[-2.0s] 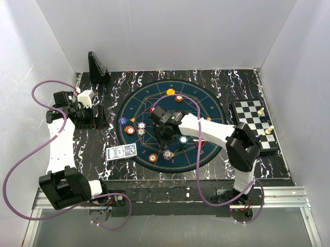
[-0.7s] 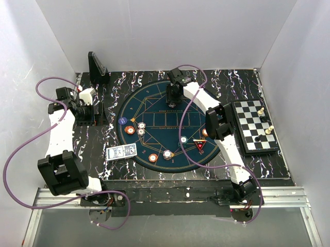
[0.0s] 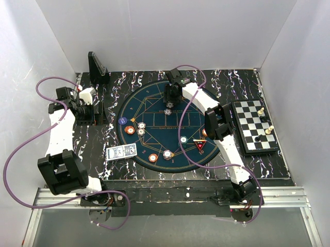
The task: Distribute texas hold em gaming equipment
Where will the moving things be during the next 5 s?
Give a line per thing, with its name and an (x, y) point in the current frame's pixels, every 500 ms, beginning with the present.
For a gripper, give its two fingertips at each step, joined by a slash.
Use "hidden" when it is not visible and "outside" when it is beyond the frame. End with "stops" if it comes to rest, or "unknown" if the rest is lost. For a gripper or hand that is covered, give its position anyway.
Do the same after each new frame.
blue and white poker chip: (167, 154) (167, 154) (167, 154) (167, 154) (167, 154) hidden hidden hidden hidden (194, 133) (194, 133)
robot's right gripper: (165, 103)/(174, 104) (167, 106)/(175, 106) (162, 123)/(170, 122) (156, 135)/(167, 132) (163, 153)/(174, 149) (162, 157)/(173, 153) (165, 158)/(172, 155) (165, 156)/(172, 154) (168, 133)/(176, 131) (188, 127)/(196, 127) (191, 134)/(199, 134)

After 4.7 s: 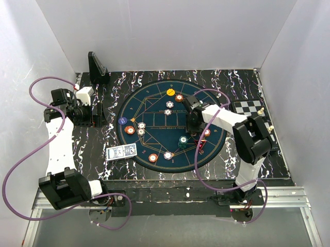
green poker chip: (183, 139) (183, 139) (183, 139) (183, 139) (183, 139) (183, 139) hidden hidden hidden hidden (153, 131)
robot's right gripper: (190, 134)/(198, 134) (191, 134)/(199, 134) (191, 134)/(200, 135) (191, 133)/(205, 134) (175, 128)/(191, 127) (175, 139)/(191, 137) (178, 143)/(189, 141) (178, 142)/(187, 141) (179, 141)/(188, 140) (171, 129)/(179, 127) (150, 132)/(157, 130)

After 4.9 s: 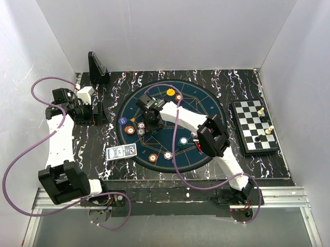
robot's right gripper: (150, 132)/(158, 130) (147, 130)/(154, 128) (145, 131)/(155, 128) (148, 125)/(160, 121) (169, 138)/(184, 135) (167, 132)/(182, 128) (174, 138)/(189, 132) (175, 141)/(190, 136) (175, 141)/(189, 137) (175, 143)/(188, 139) (179, 145)/(187, 143)

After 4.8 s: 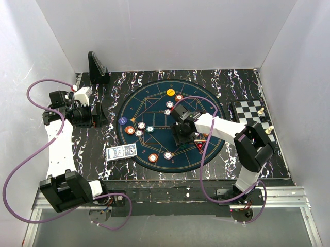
robot's right gripper: (178, 145)/(188, 143) (179, 145)/(187, 143) (179, 139)/(187, 137) (182, 101)/(190, 101) (180, 108)/(188, 108) (186, 104)/(193, 104) (184, 102)/(195, 103) (185, 104)/(199, 106) (175, 127)/(191, 125) (174, 140)/(190, 138) (174, 148)/(188, 145)

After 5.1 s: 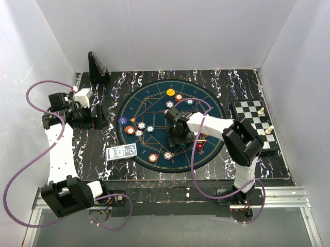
green poker chip: (183, 143) hidden hidden hidden (171, 146) hidden hidden hidden hidden (173, 146) (173, 146)
green poker chip stack: (183, 144) (181, 145) hidden hidden (171, 147) hidden hidden hidden (173, 147) stops
robot's right gripper: (174, 148)/(188, 145) (173, 149)/(184, 146) (166, 156)/(177, 152) (165, 150)/(177, 145) (167, 149)/(176, 145) (170, 150)/(178, 147) (170, 150)/(178, 147) (169, 149)/(178, 146) stops

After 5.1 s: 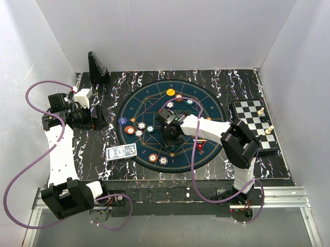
green poker chip: (173, 146) (173, 146) (174, 146) (183, 148) (191, 149) stops
robot's left gripper: (92, 124)/(108, 125) (92, 124)/(108, 125) (92, 124)/(108, 125) (92, 123)/(108, 125) (92, 124)/(108, 126) (95, 125)/(110, 129) (107, 135)/(117, 145) (115, 144)/(121, 158) (117, 142)/(120, 158) (122, 145)/(122, 161) (121, 149)/(121, 165)
robot's right gripper: (168, 147)/(177, 144) (169, 147)/(177, 145) (170, 147)/(177, 144) (182, 142)/(190, 141) (190, 151)/(198, 150) (189, 148)/(200, 148) (183, 134)/(197, 134) (183, 136)/(197, 135) (179, 132)/(193, 131) stops

